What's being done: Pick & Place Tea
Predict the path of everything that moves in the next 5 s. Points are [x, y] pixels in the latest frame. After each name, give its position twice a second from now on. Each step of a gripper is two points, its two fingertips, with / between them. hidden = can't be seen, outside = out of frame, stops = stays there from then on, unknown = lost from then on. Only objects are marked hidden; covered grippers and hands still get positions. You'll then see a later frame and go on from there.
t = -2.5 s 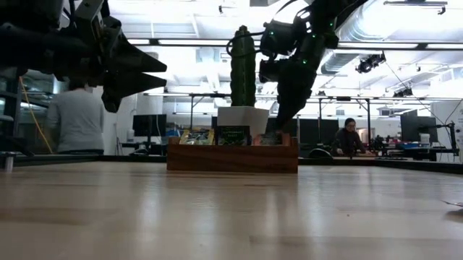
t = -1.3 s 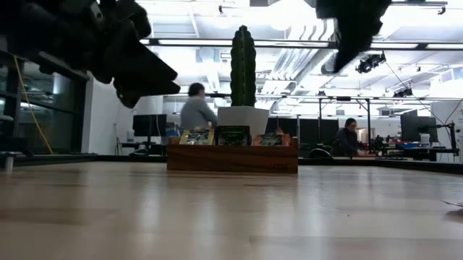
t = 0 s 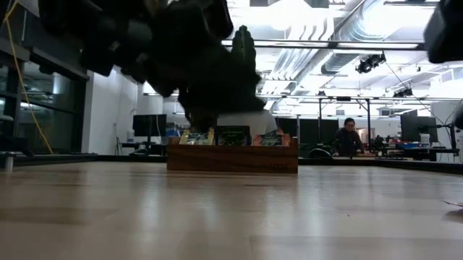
red tea bag packet: [460, 205] [409, 200] [358, 194] [318, 190] [321, 188] [324, 187] [323, 185] [324, 183] [315, 171] [255, 126] [260, 120]
robot's left gripper: [262, 75]/[256, 46] [259, 109]/[255, 80] [230, 152]/[230, 127] [244, 168]/[253, 148] [282, 164]/[297, 143] [294, 173]/[307, 159] [294, 172]/[294, 172] [291, 175]/[291, 175] [284, 141]/[284, 141] [282, 77]/[282, 77] [281, 79]/[281, 79]
robot's right gripper: outside outside [368, 233]/[368, 233] [330, 217]/[330, 217] [311, 204]/[311, 204] [317, 207]/[317, 207] [315, 204]/[315, 204] [342, 142]/[342, 142] [413, 88]/[413, 88] [449, 96]/[449, 96] [448, 95]/[448, 95]

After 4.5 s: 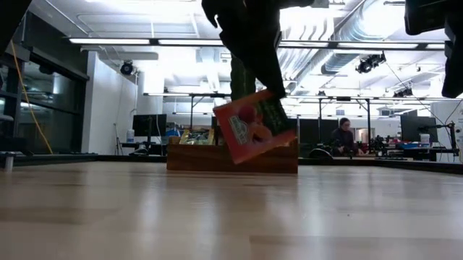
red tea bag packet: [255, 126] [260, 120] [280, 86] [300, 53] [304, 47] [290, 76] [278, 113] [274, 136] [272, 142] [272, 148] [272, 149]
robot's left gripper: [282, 77]/[282, 77] [281, 79]/[281, 79] [300, 35]/[300, 35] [307, 15]/[307, 15] [304, 4]/[304, 4] [288, 40]/[288, 40] [270, 75]/[270, 75] [273, 99]/[273, 99] [269, 110]/[269, 110] [267, 107]/[273, 104] [281, 64]/[284, 58]
robot's right gripper: [449, 96]/[449, 96] [448, 95]/[448, 95] outside outside outside outside outside outside outside outside outside

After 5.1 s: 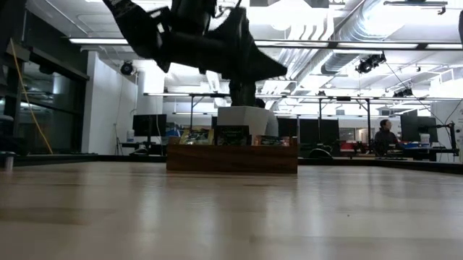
red tea bag packet: hidden hidden hidden [429, 188] [329, 183] [306, 179] stops
robot's left gripper: [286, 58]/[287, 55] [299, 33]/[299, 33] [283, 57]/[283, 57] [264, 83]/[264, 83] [237, 118]/[237, 118] [230, 131]/[240, 122] [249, 162]/[267, 147] [250, 162]/[267, 147] [250, 163]/[267, 147] [253, 160]/[271, 143] [261, 161]/[279, 144]
robot's right gripper: outside outside outside [462, 193]/[462, 193] [329, 182]/[329, 182] [302, 173]/[302, 173] [304, 173]/[304, 173] [312, 153]/[312, 153] [315, 161]/[315, 161] [322, 181]/[322, 181] [324, 183]/[324, 183]

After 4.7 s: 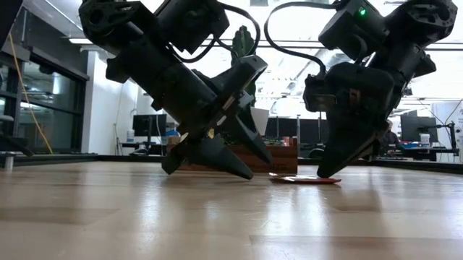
red tea bag packet: [305, 179] [304, 179] [304, 179] [302, 179] [300, 179] [301, 179] [302, 169] [302, 149] [288, 103] [257, 80] [263, 101]
robot's left gripper: [254, 159]/[272, 142] [278, 159]/[296, 141] [274, 162]/[293, 146] [273, 163]/[291, 147] [272, 164]/[290, 148] [277, 161]/[278, 160] [279, 159]/[279, 159] [284, 121]/[284, 121] [282, 72]/[282, 72] [252, 53]/[252, 53] [260, 80]/[260, 80]
robot's right gripper: [324, 183]/[324, 183] [324, 183]/[324, 183] [324, 183]/[324, 183] [322, 182]/[322, 182] [314, 176]/[314, 176] [313, 175]/[313, 175] [307, 150]/[307, 150] [327, 67]/[327, 67] [349, 65]/[349, 65] stops

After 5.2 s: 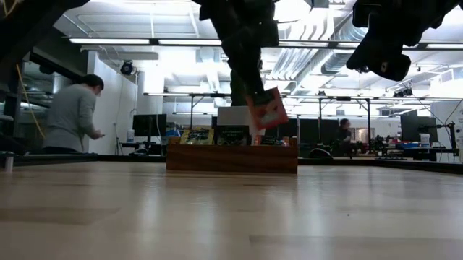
red tea bag packet: [267, 109] [268, 125] [269, 127] [270, 138] [270, 143] [273, 151] stops
robot's left gripper: [262, 84]/[262, 84] [268, 90]/[268, 90] [264, 99]/[264, 99] [260, 114]/[260, 114] [266, 113]/[266, 113] [270, 87]/[269, 86] [258, 46]/[258, 46] [230, 21]/[230, 21] [177, 33]/[177, 33] [146, 39]/[146, 39] [145, 36]/[145, 36]
robot's right gripper: [347, 67]/[347, 67] [346, 68]/[346, 68] [346, 69]/[346, 69] [347, 69]/[347, 69] [349, 73]/[349, 73] [351, 75]/[351, 75] [368, 54]/[368, 54] [384, 54]/[384, 54] [374, 32]/[374, 32] [369, 23]/[369, 23] [363, 33]/[363, 33]

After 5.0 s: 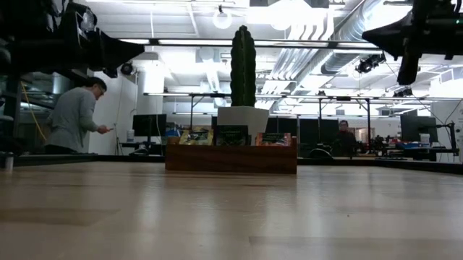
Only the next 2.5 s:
robot's left gripper: [145, 36]/[145, 36] [145, 60]/[145, 60] [142, 51]/[142, 51] [141, 48]/[141, 48] [134, 39]/[134, 39] [132, 57]/[132, 57]
robot's right gripper: [363, 33]/[363, 33] [353, 72]/[353, 72] [356, 70]/[356, 70] stops

